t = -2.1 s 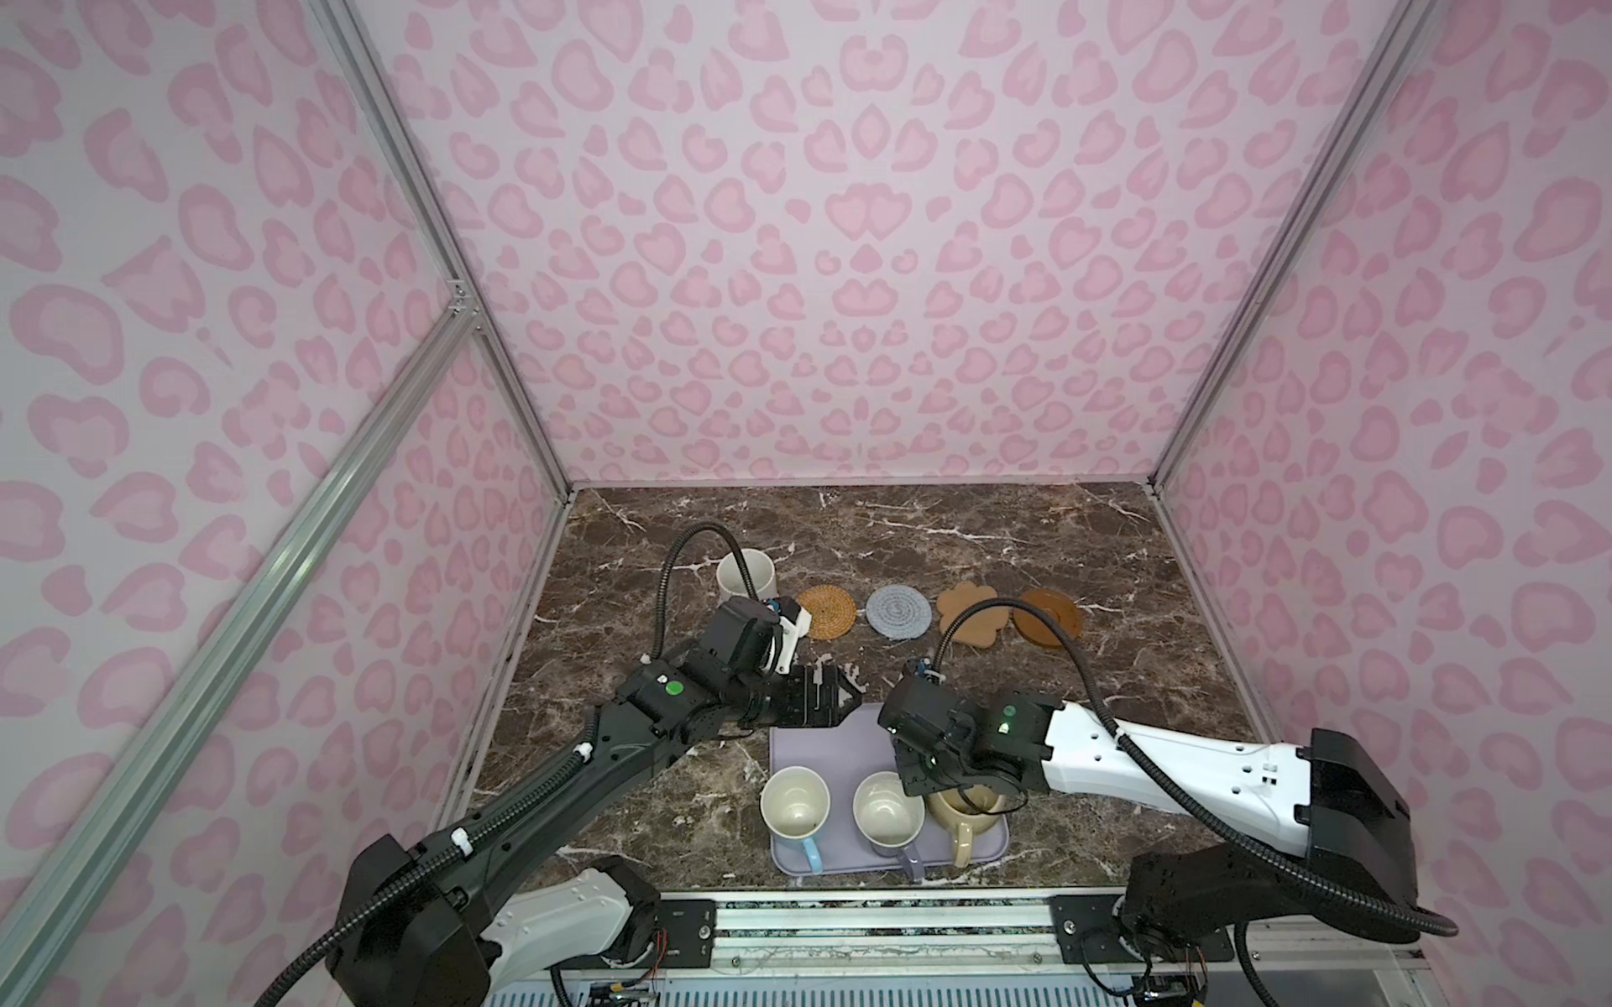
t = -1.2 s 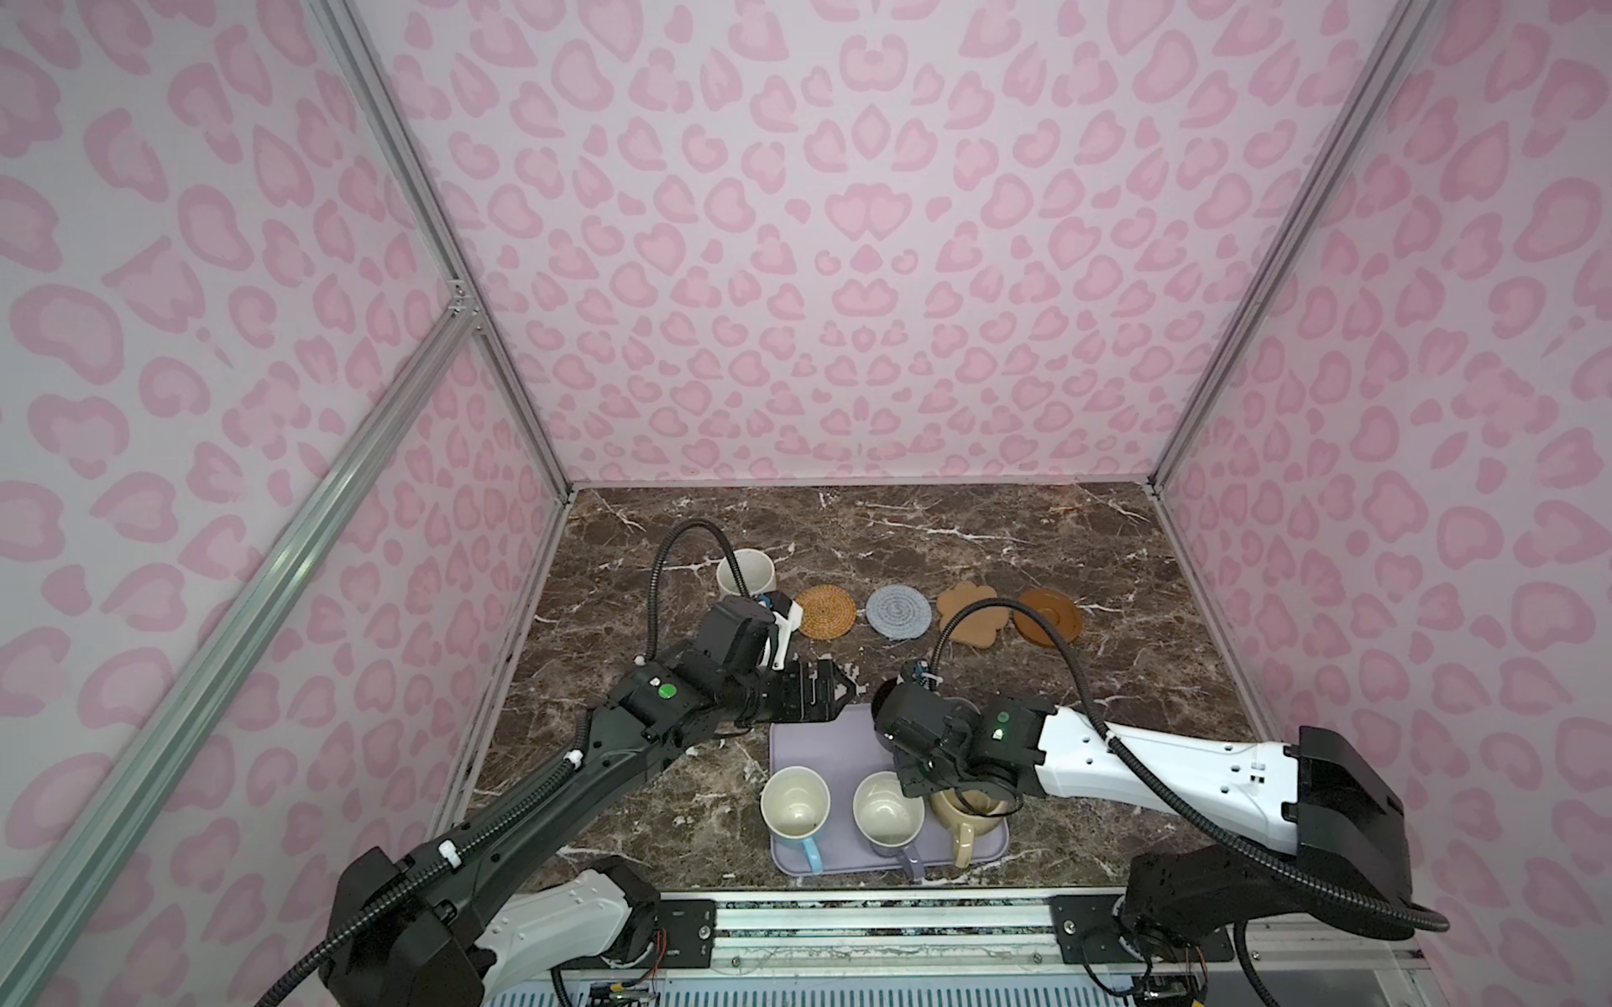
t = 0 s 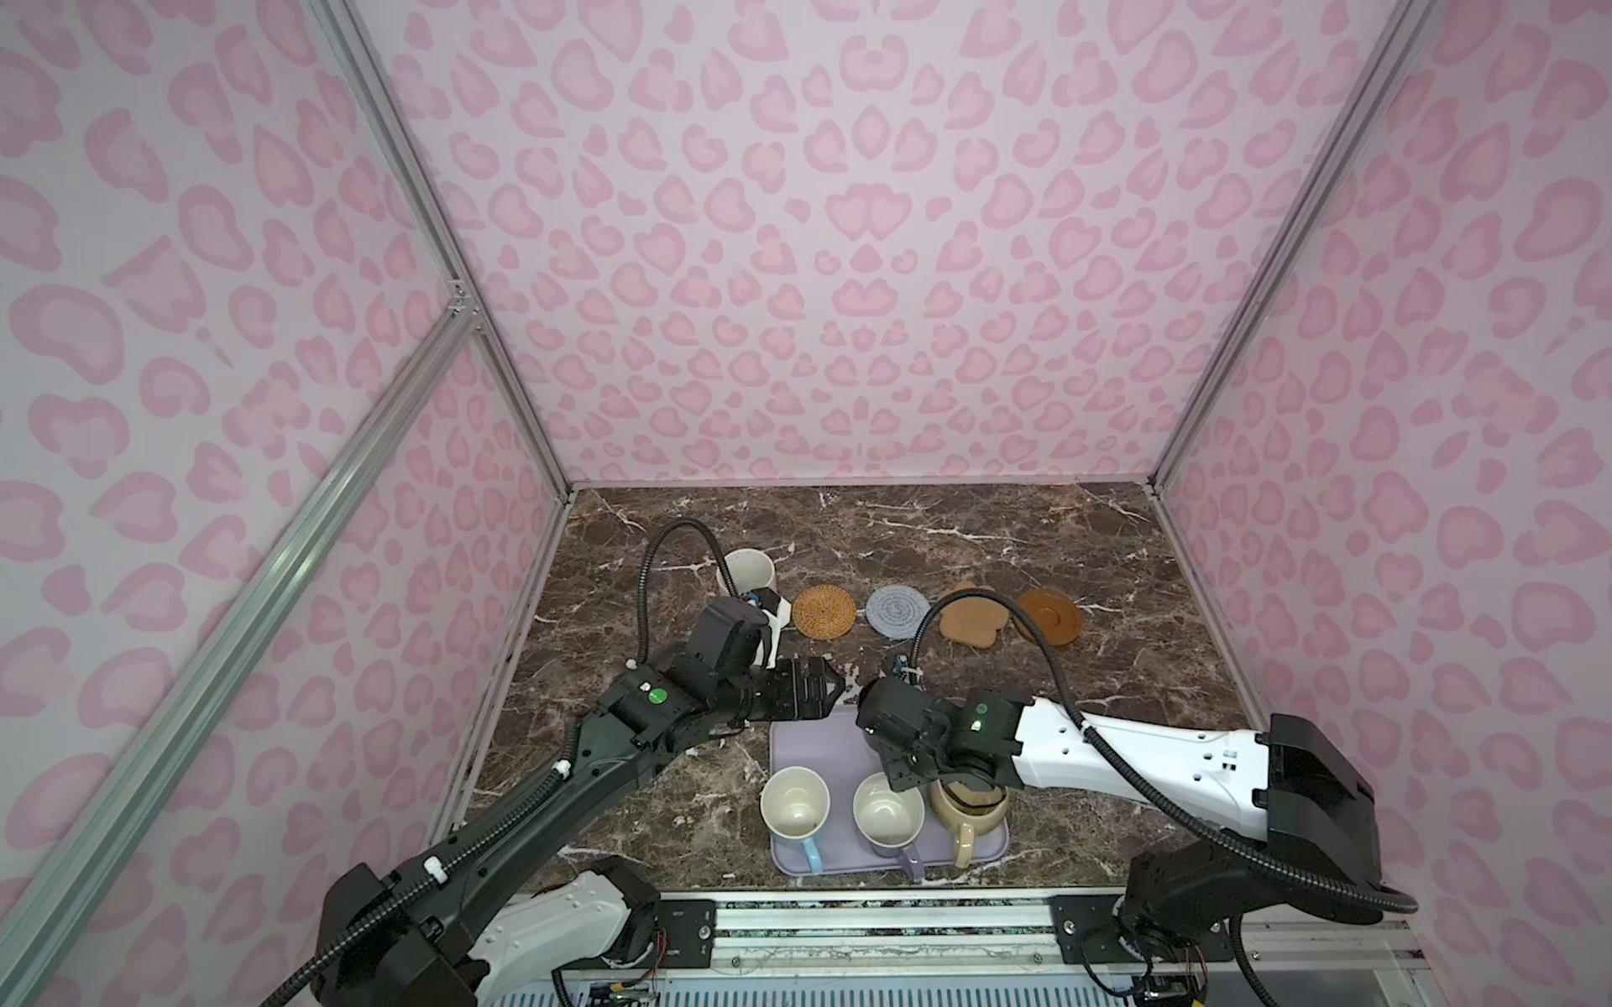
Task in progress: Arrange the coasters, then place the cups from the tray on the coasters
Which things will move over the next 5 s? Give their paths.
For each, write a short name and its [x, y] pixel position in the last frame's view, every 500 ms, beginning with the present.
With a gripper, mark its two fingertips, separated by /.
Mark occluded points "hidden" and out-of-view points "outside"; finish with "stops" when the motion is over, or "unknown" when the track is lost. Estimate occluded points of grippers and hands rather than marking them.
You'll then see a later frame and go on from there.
black mug: [884, 702] [866, 665] [851, 607] [829, 577] [819, 577] [821, 580] hidden hidden hidden hidden [824, 587]
robot's left gripper: [786, 688]/[844, 684] [760, 661]/[816, 645] [744, 623]/[796, 600] [732, 610]/[780, 583] [726, 624]/[773, 596] [727, 631]/[774, 603] [728, 632]/[775, 604] stops
robot's right gripper: [898, 752]/[905, 750] [882, 709]/[889, 706] [863, 640]/[870, 638] [836, 607]/[843, 606] [817, 595]/[824, 594] [817, 597]/[824, 597] [820, 601]/[827, 601] [822, 606]/[829, 606] [819, 609]/[826, 608] [813, 611]/[829, 611] [797, 606]/[851, 606]

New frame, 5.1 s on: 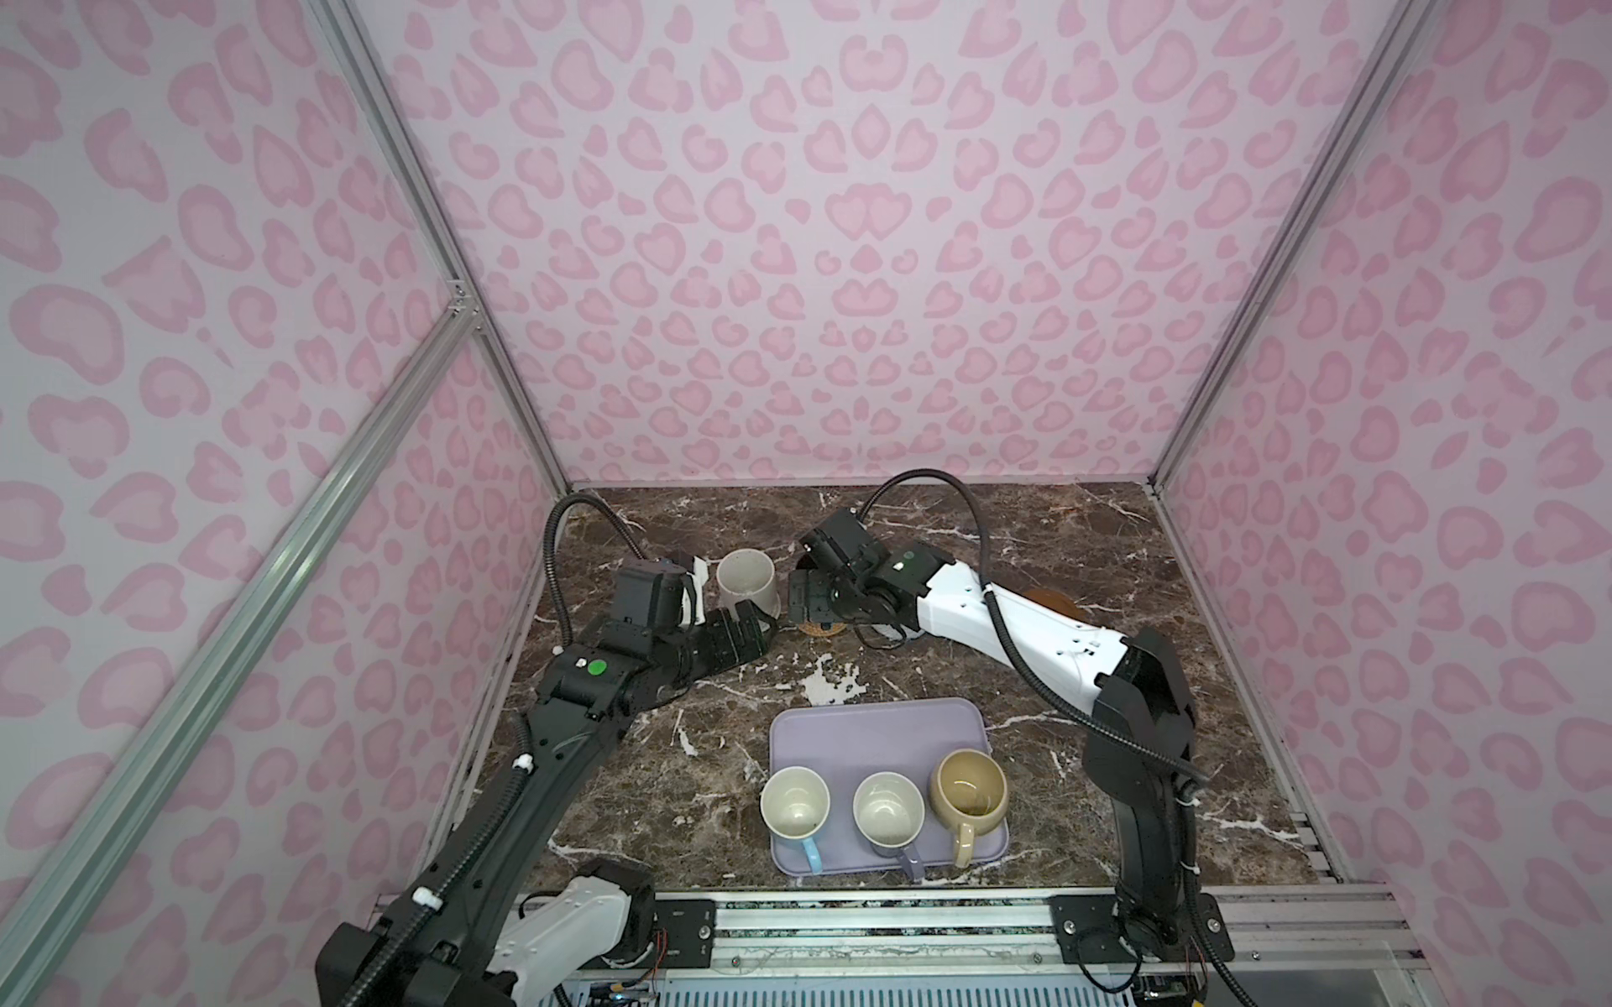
light blue mug: [796, 811] [796, 811] [796, 811] hidden hidden [801, 788] [801, 777] [804, 758] [809, 735] hidden [904, 609]
robot's left gripper: [723, 648]/[776, 626] [723, 734]/[787, 725] [749, 804]/[819, 805] [759, 838]/[831, 842] [783, 847]/[819, 851] [791, 836]/[807, 838] [790, 830]/[800, 831] [792, 816]/[802, 817] [804, 753]/[815, 755] [836, 674]/[847, 676] [876, 623]/[886, 624]
robot's right gripper: [792, 601]/[855, 601] [842, 640]/[901, 625] [872, 682]/[927, 663] [881, 703]/[930, 679] [885, 713]/[932, 692] [877, 724]/[920, 704] [873, 725]/[915, 706] [872, 717]/[912, 699] [875, 691]/[919, 669] [920, 607]/[965, 601] [944, 578]/[986, 581]

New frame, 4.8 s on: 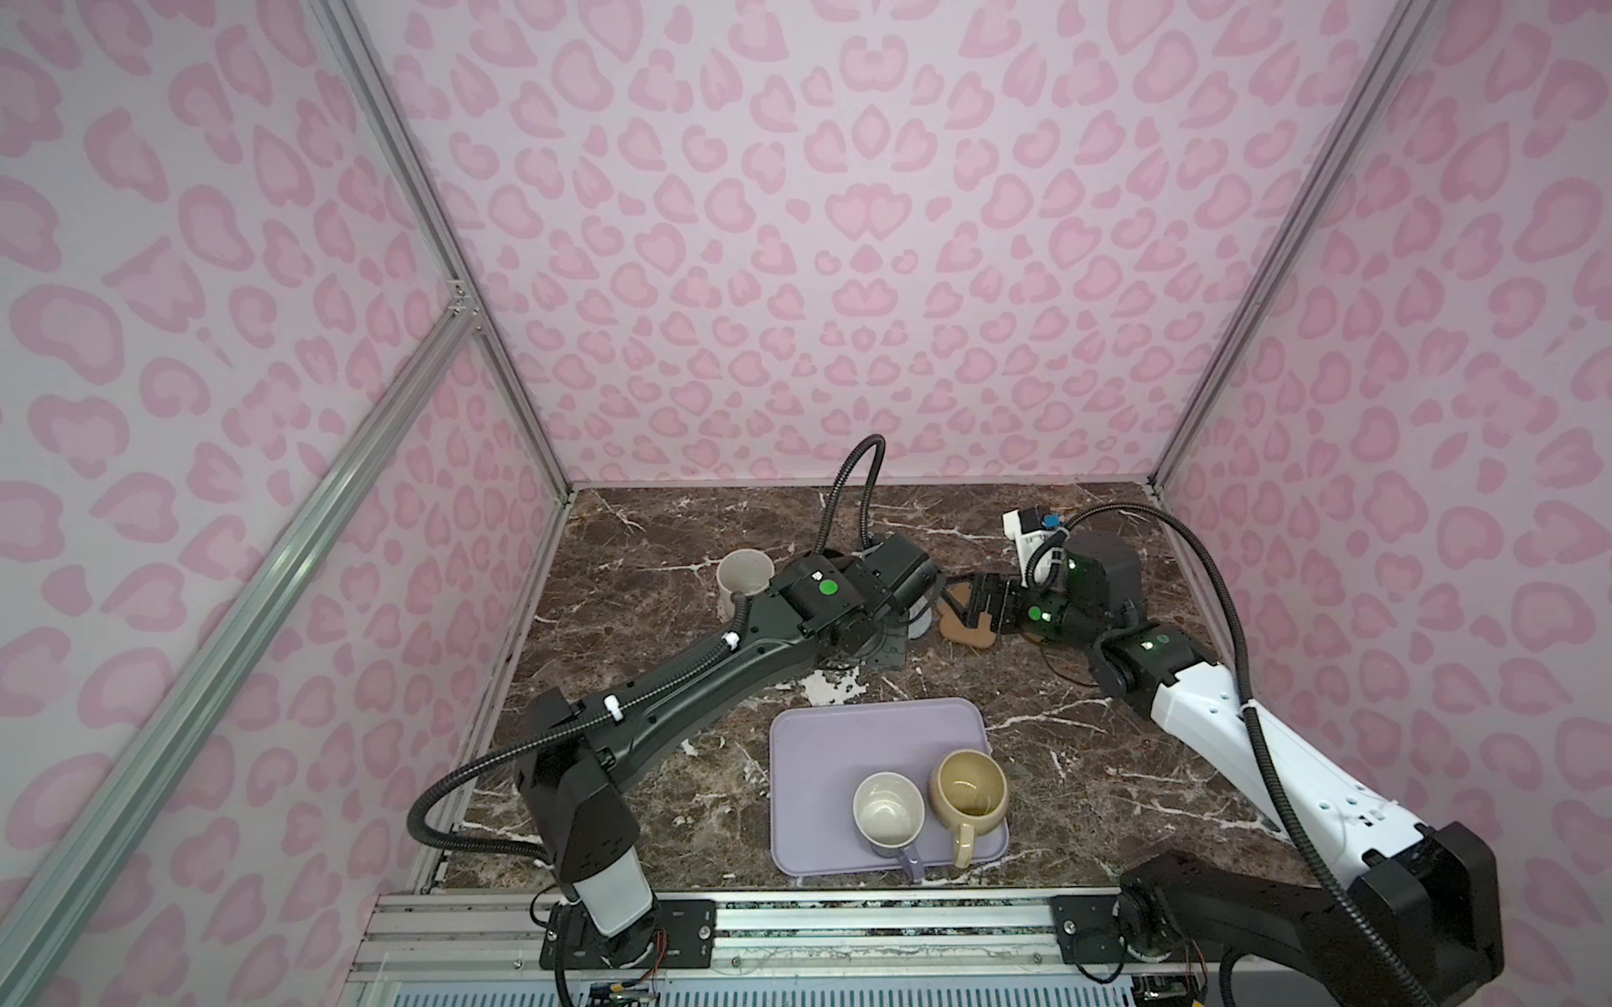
robot's left gripper: [867, 638]/[876, 639] [890, 612]/[900, 613] [896, 606]/[905, 606] [892, 611]/[900, 611] [894, 615]/[903, 615] [882, 618]/[923, 617] [868, 601]/[932, 595] [830, 619]/[896, 610] [791, 676]/[855, 672] [794, 722]/[854, 711] [787, 718]/[848, 707]
robot's right gripper: [936, 585]/[980, 585] [944, 580]/[986, 581] [954, 589]/[994, 594] [953, 593]/[993, 599] [957, 592]/[997, 600] [961, 594]/[1000, 601] [963, 593]/[1004, 601] [935, 640]/[986, 633] [918, 744]/[962, 714] [903, 829]/[930, 802] [903, 854]/[923, 835]

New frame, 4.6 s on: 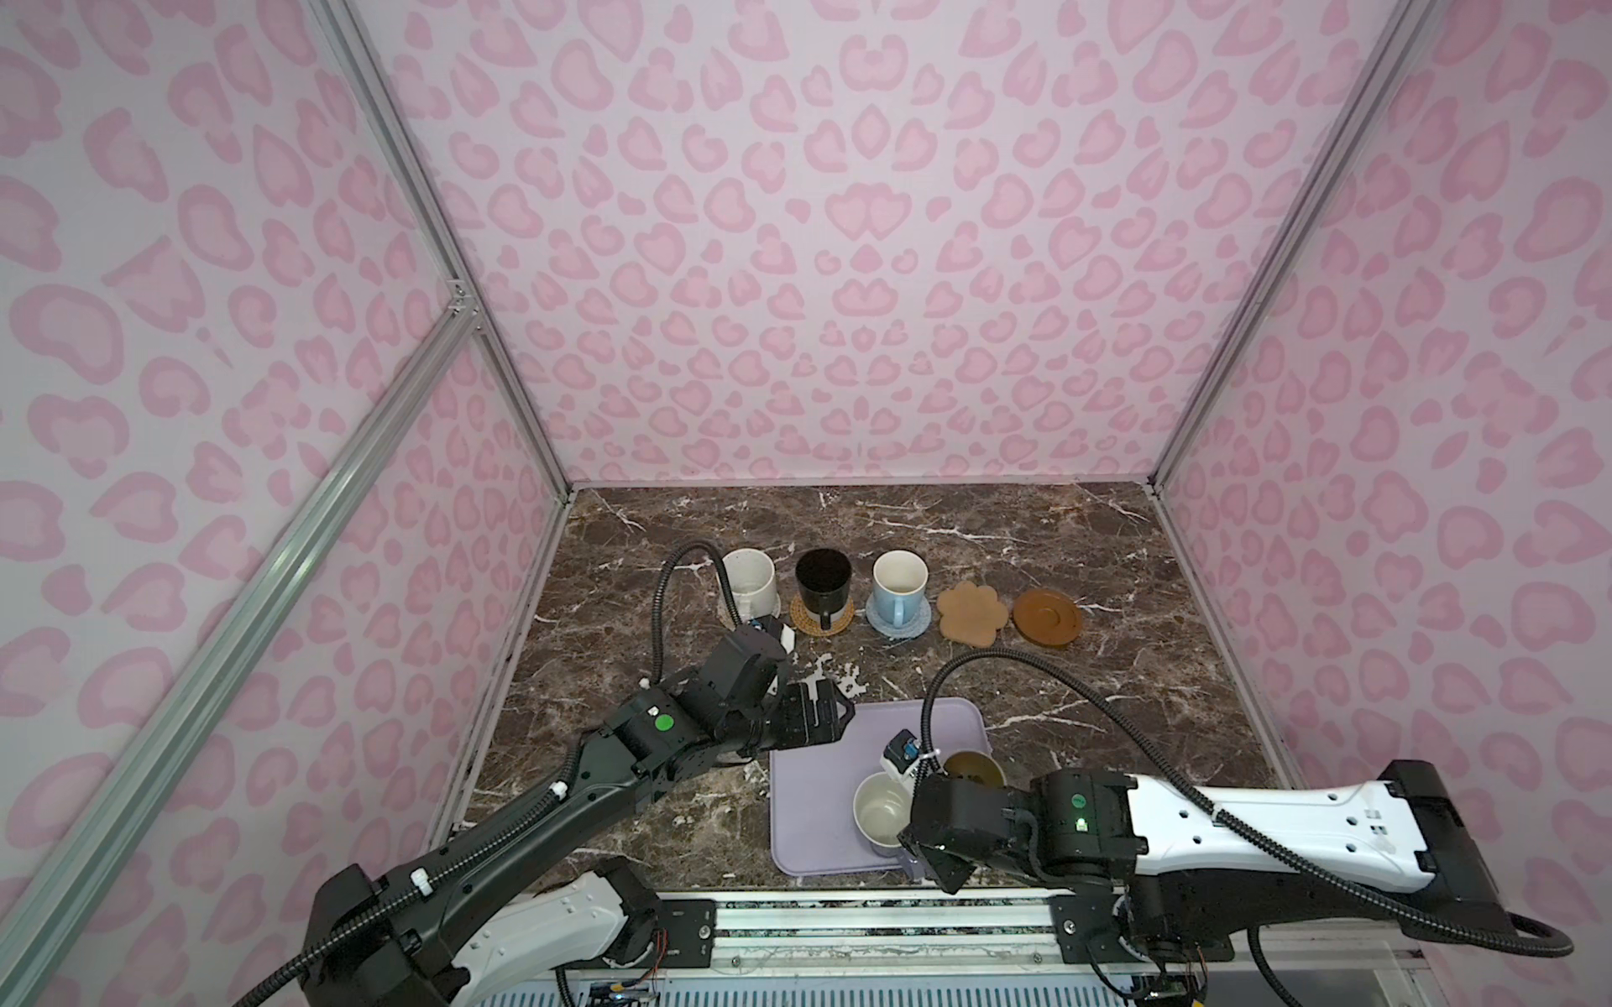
lavender mug: [889, 816] [885, 814] [877, 806] [859, 782] [853, 766] [864, 728] [884, 677] [944, 617] [972, 595] stops
robot's left gripper: [793, 721]/[853, 711] [786, 718]/[848, 707] [777, 720]/[836, 708] [751, 722]/[812, 706] [744, 723]/[804, 705] [762, 718]/[820, 700] [789, 683]/[843, 664] [809, 640]/[863, 623] [871, 595]/[932, 585] stops
robot's right gripper: [902, 838]/[926, 813] [902, 858]/[922, 839] [889, 850]/[911, 832] [869, 831]/[890, 815] [868, 817]/[875, 811] [879, 773]/[887, 769] [892, 723]/[900, 720] [951, 659]/[960, 657] [1002, 624]/[1011, 624] [980, 613]/[988, 614] [975, 618]/[983, 619]

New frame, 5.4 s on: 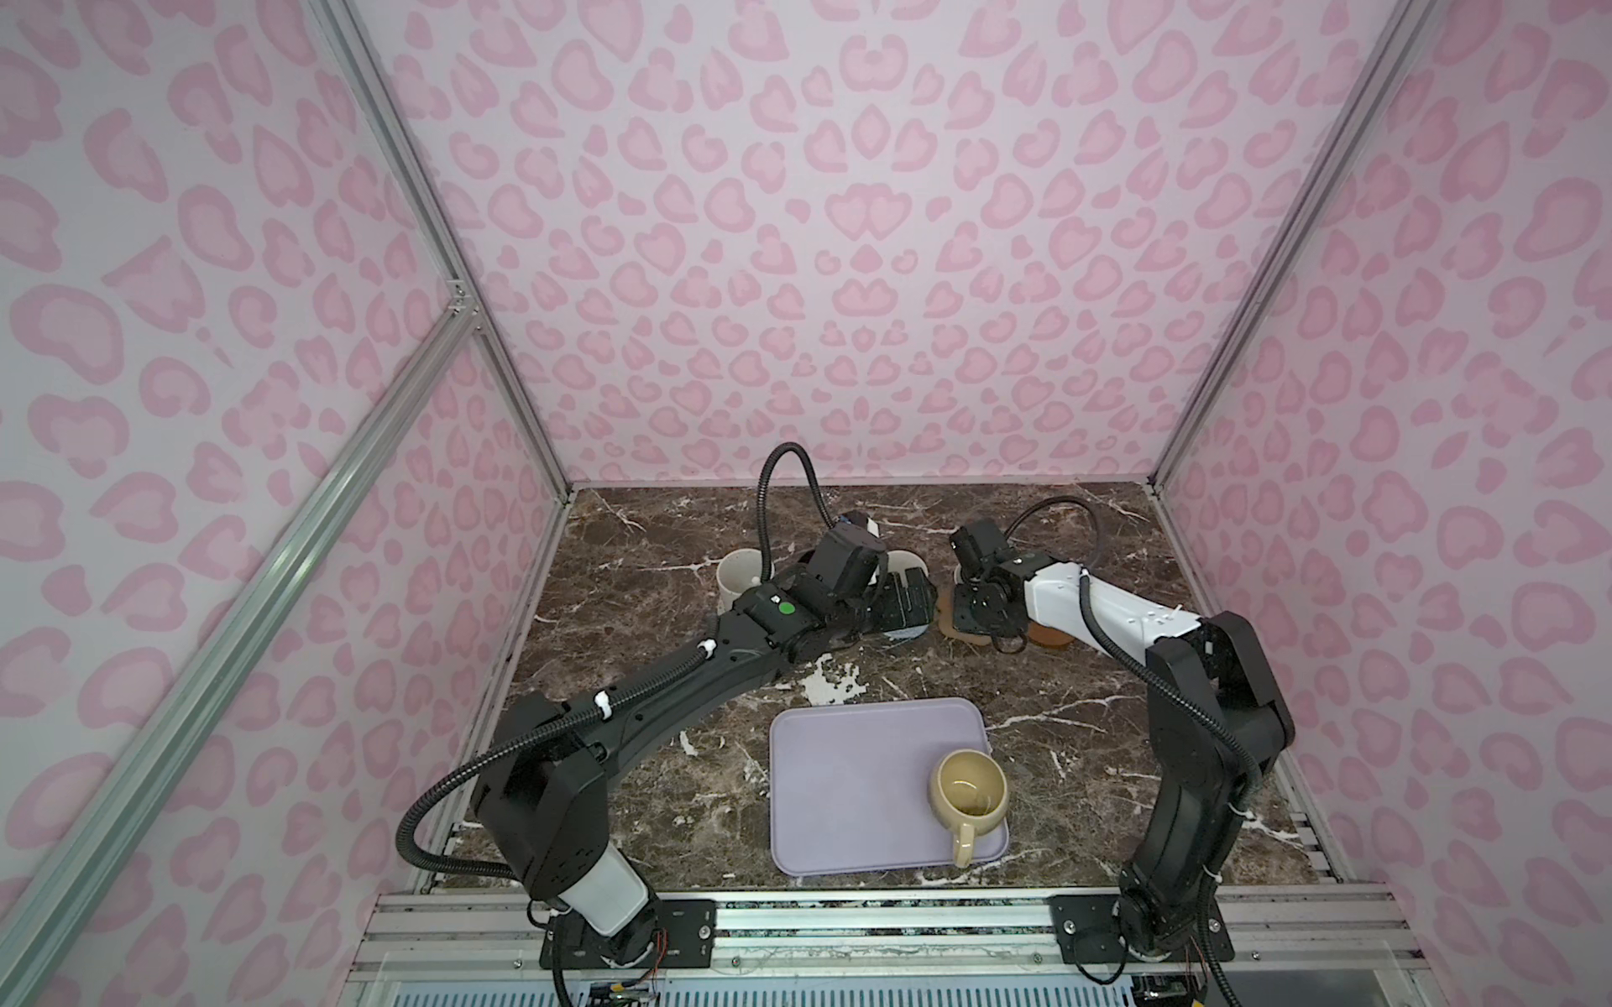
tan mug: [967, 798] [967, 798] [967, 797] [965, 796] [962, 791] [964, 762] [957, 752] [952, 740] [954, 738] [959, 729] [972, 705]
robot's left gripper: [877, 605]/[937, 593] [864, 610]/[923, 599] [853, 657]/[910, 649] [847, 693]/[904, 687] [836, 698]/[894, 689] [828, 705]/[886, 695] [829, 706]/[887, 695] [835, 697]/[893, 686] [841, 695]/[899, 684] [840, 695]/[898, 684] [847, 680]/[903, 669]
robot's right gripper: [966, 619]/[992, 622] [967, 625]/[1029, 630] [972, 742]/[1038, 729] [963, 825]/[1028, 805] [951, 836]/[1003, 821] [971, 805]/[998, 799] [971, 798]/[986, 793] [971, 780]/[980, 777] [967, 798]/[992, 791] [966, 778]/[974, 776] [982, 755]/[992, 753]

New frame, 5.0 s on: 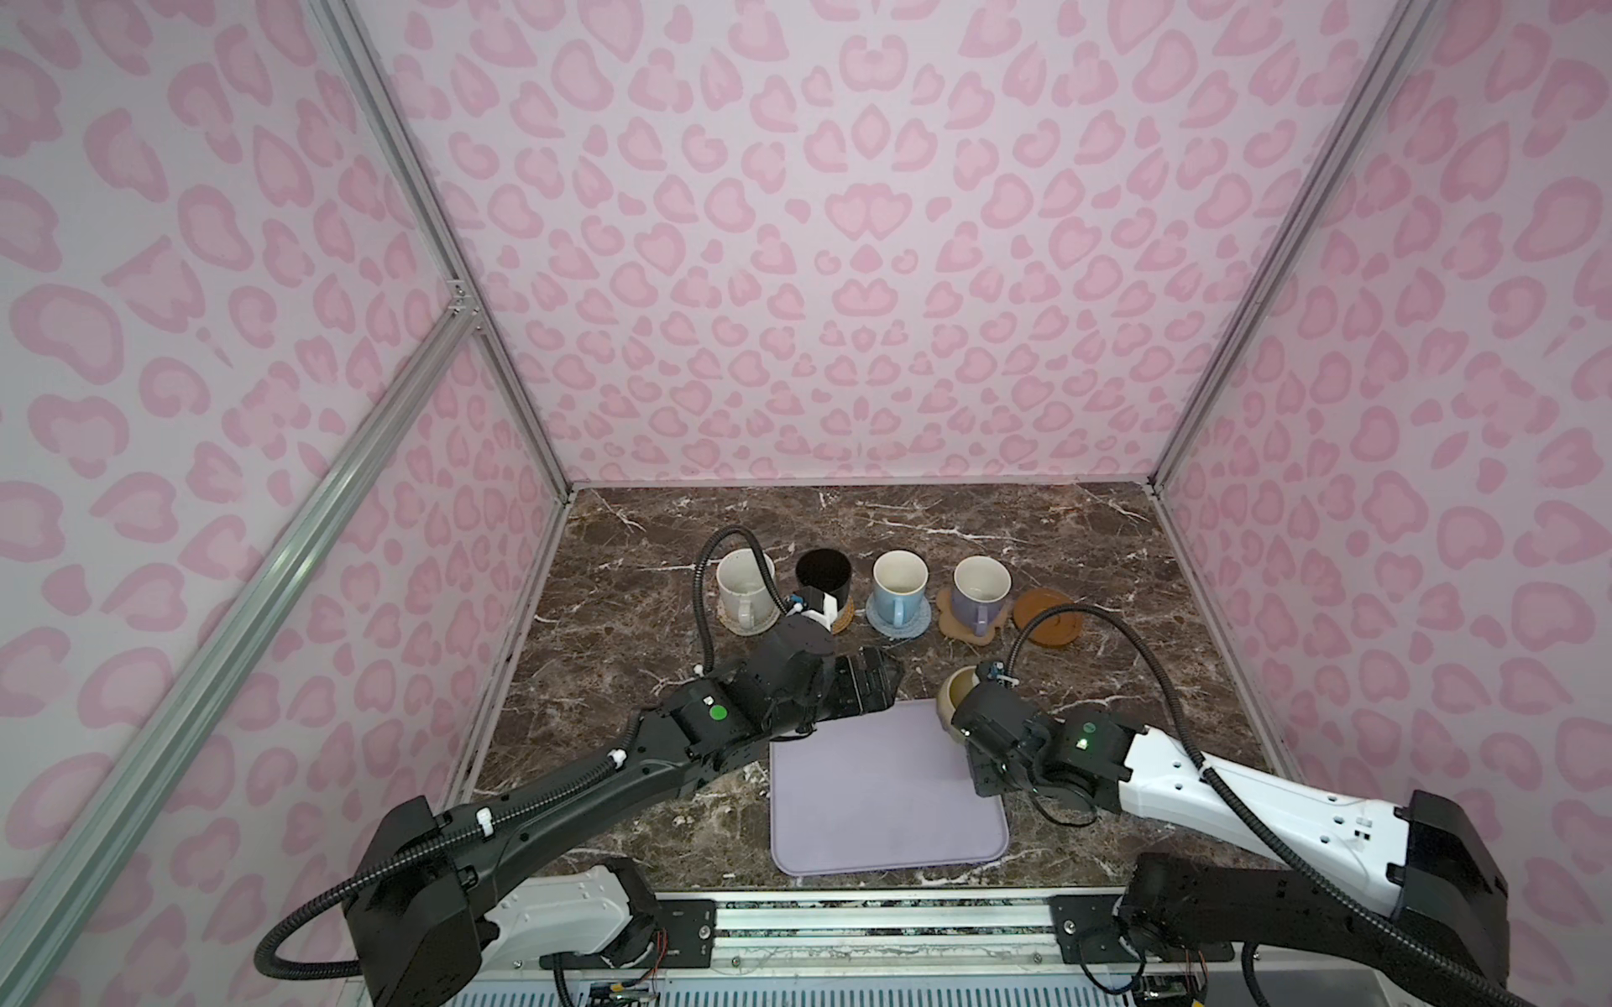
tan mug: [972, 705] [1050, 644] [1081, 609] [1060, 589] stops
robot's left gripper: [846, 680]/[903, 669] [889, 632]/[948, 622] [939, 593]/[1000, 587] [947, 595]/[1008, 590] [946, 596]/[1007, 590] [942, 600]/[1003, 594] [936, 602]/[997, 596] [855, 592]/[916, 583] [645, 625]/[713, 606] [575, 659]/[640, 632] [596, 632]/[658, 615]
robot's right gripper: [982, 755]/[992, 753] [1050, 696]/[1060, 697] [1072, 652]/[1082, 654] [1055, 625]/[1064, 626] [1052, 632]/[1061, 633] [1052, 635]/[1065, 637] [1061, 637]/[1081, 640] [1058, 619]/[1107, 627] [1088, 592]/[1145, 608] [1110, 617]/[1162, 633] [1076, 618]/[1128, 625]

